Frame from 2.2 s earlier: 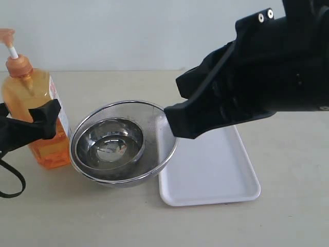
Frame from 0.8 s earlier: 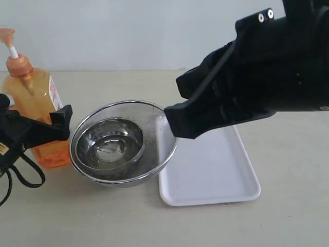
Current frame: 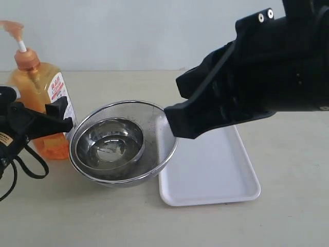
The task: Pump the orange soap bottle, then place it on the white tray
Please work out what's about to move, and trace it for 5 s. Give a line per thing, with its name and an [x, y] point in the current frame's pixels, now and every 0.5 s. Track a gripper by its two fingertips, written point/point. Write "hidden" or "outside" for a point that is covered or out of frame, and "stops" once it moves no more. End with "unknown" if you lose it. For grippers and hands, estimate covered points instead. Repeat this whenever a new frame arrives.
orange soap pump bottle: [42, 104] [29, 126] [30, 126] [30, 126] [31, 125] [31, 124] [32, 121] stops
robot's left gripper: [29, 96]/[61, 99] [16, 117]/[50, 119] [14, 117]/[48, 118] [14, 117]/[50, 119] [10, 117]/[55, 119] [11, 108]/[58, 110] [17, 105]/[51, 107] [17, 104]/[51, 107] stops
robot's right gripper: [181, 82]/[182, 82] [181, 82]/[182, 82] [181, 82]/[182, 82] [181, 82]/[182, 82] [181, 82]/[182, 82] [181, 82]/[182, 82] [181, 82]/[182, 82] [181, 82]/[182, 82] [173, 73]/[173, 73] [118, 34]/[119, 34] [80, 6]/[80, 6]

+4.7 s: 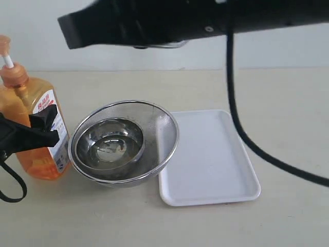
robot's right gripper: [101, 17]/[102, 16] [64, 10]/[65, 10] outside outside outside outside [8, 27]/[8, 27] [25, 44]/[25, 44] [40, 28]/[40, 28] [50, 30]/[51, 30] [53, 30]/[53, 30]

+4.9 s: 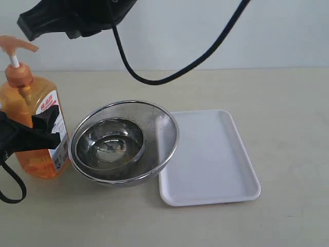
robot's left gripper: [20, 101]/[54, 108] [20, 101]/[54, 108] [20, 101]/[54, 108] [20, 101]/[54, 108] [20, 101]/[55, 108] [21, 100]/[56, 110] [21, 98]/[56, 111] [22, 98]/[55, 114] [25, 98]/[57, 116] stops
robot's right gripper: [63, 30]/[63, 30] outside [15, 56]/[15, 56] [34, 53]/[35, 52] [31, 32]/[31, 32] [99, 39]/[99, 39] [154, 53]/[154, 53] [163, 64]/[164, 64] [159, 48]/[160, 48] [148, 27]/[148, 27] [86, 20]/[86, 20]

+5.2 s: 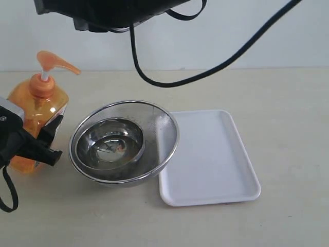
robot's right gripper: [67, 19]/[67, 19] [49, 48]/[49, 48] [37, 54]/[37, 54] [36, 57]/[36, 57] [34, 59]/[35, 59] [35, 67]/[35, 67] [34, 68]/[34, 68] [34, 62]/[35, 62] [33, 23]/[33, 23] [38, 36]/[39, 36] [44, 46]/[44, 46]

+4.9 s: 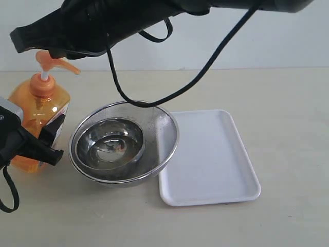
robot's left gripper: [28, 98]/[60, 116] [28, 98]/[60, 116] [28, 98]/[60, 116] [25, 98]/[58, 115] [25, 98]/[58, 115] [25, 98]/[58, 116] [24, 98]/[57, 115] [28, 99]/[60, 116] [24, 98]/[57, 114] [20, 98]/[55, 112] [20, 98]/[55, 112]
robot's right gripper: [44, 49]/[44, 49] [42, 48]/[42, 48] [39, 50]/[39, 50] [38, 55]/[38, 55] [38, 57]/[38, 57] [39, 62]/[39, 62] [39, 63]/[39, 63] [40, 46]/[40, 46] outside [172, 34]/[172, 34] [197, 107]/[197, 107]

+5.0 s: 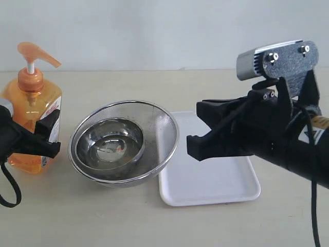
orange soap pump bottle: [31, 116] [31, 116] [30, 116] [28, 116] [25, 117] [25, 119] [25, 119] [25, 119] [26, 119] stops
robot's left gripper: [20, 98]/[55, 112] [20, 98]/[55, 111] [19, 98]/[54, 110] [13, 100]/[48, 107] [6, 102]/[42, 105] [6, 104]/[41, 105] [6, 104]/[41, 105] [6, 105]/[41, 105] [10, 105]/[44, 104] [13, 105]/[47, 105] [13, 105]/[47, 105]
robot's right gripper: [197, 107]/[197, 107] [199, 106]/[199, 106] outside outside outside outside outside outside outside outside outside

